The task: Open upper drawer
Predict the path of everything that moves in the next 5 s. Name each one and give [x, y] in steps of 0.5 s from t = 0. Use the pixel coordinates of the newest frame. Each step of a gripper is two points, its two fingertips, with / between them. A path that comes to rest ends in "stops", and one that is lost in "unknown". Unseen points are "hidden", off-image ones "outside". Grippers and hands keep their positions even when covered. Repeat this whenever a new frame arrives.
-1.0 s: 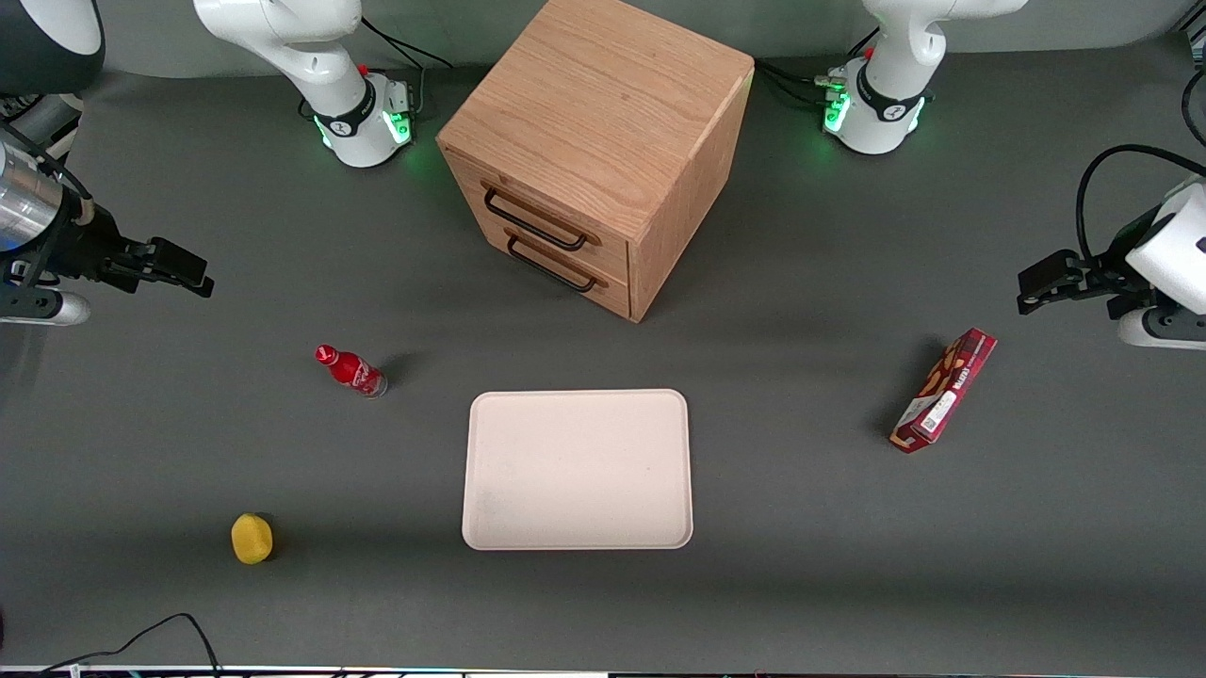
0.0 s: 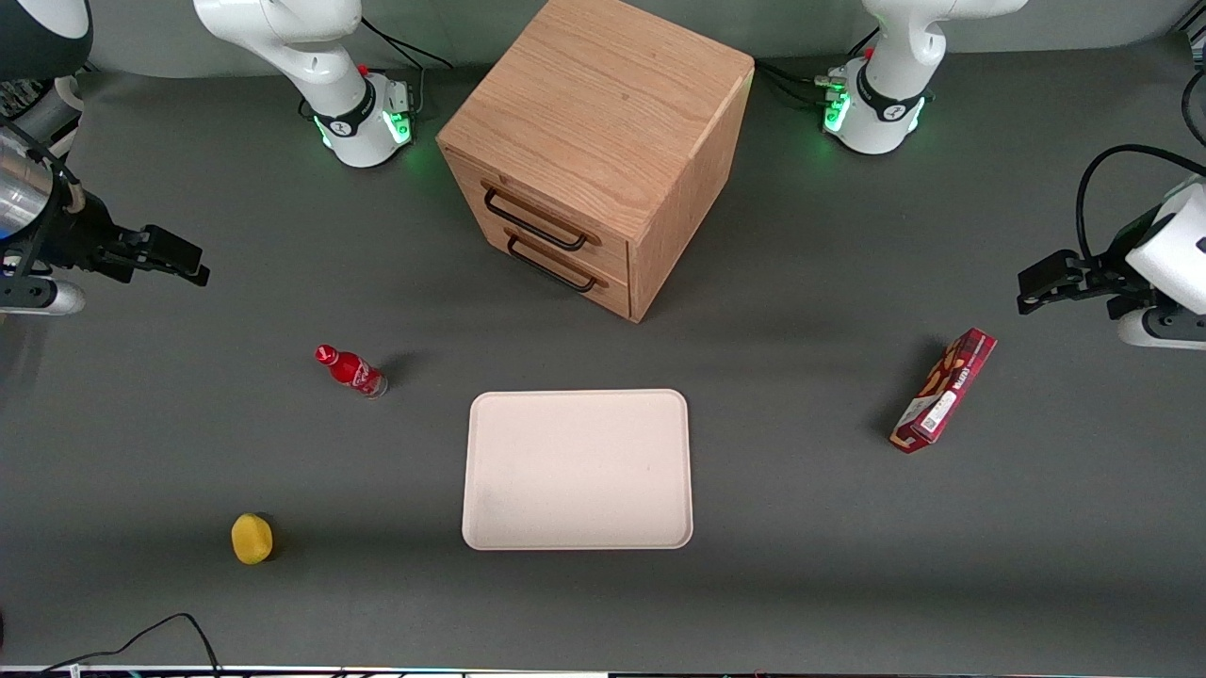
upper wooden drawer with black handle: [575, 162] [575, 162] [575, 162] [575, 162] [575, 162] [575, 162] [575, 162] [575, 162] [562, 181] [549, 201] [538, 218]
gripper: [135, 277]/[205, 280] [230, 236]/[303, 218] [351, 233]/[398, 177] [430, 259]/[465, 204] [476, 272]/[508, 222] [497, 267]/[528, 219] [508, 261]/[541, 216] [509, 266]/[542, 221] [501, 278]/[535, 234] [488, 314]/[523, 271] [464, 341]/[497, 297]

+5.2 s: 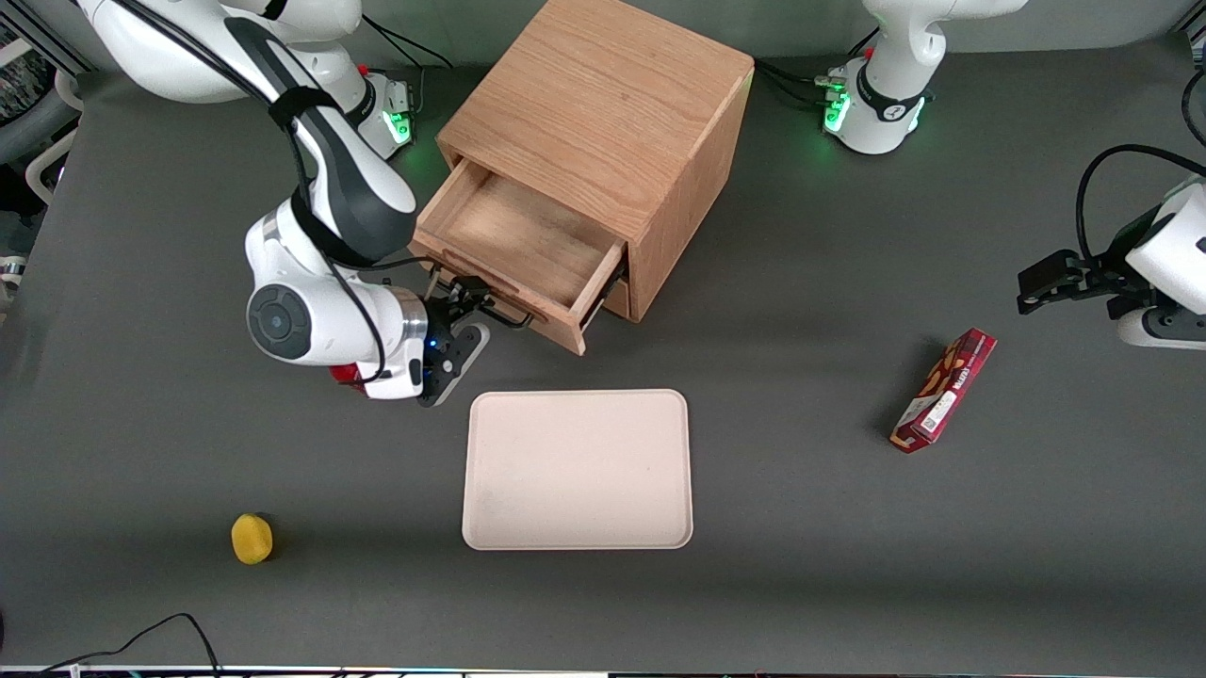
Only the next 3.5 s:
upper wooden drawer with black handle: [533, 224] [517, 248] [508, 259] [500, 270] stops
gripper: [457, 347]/[490, 302] [432, 375]/[464, 329] [412, 399]/[444, 352] [403, 408]/[432, 359] [376, 408]/[407, 356] [314, 346]/[366, 296] [229, 273]/[303, 257] [147, 275]/[221, 276]

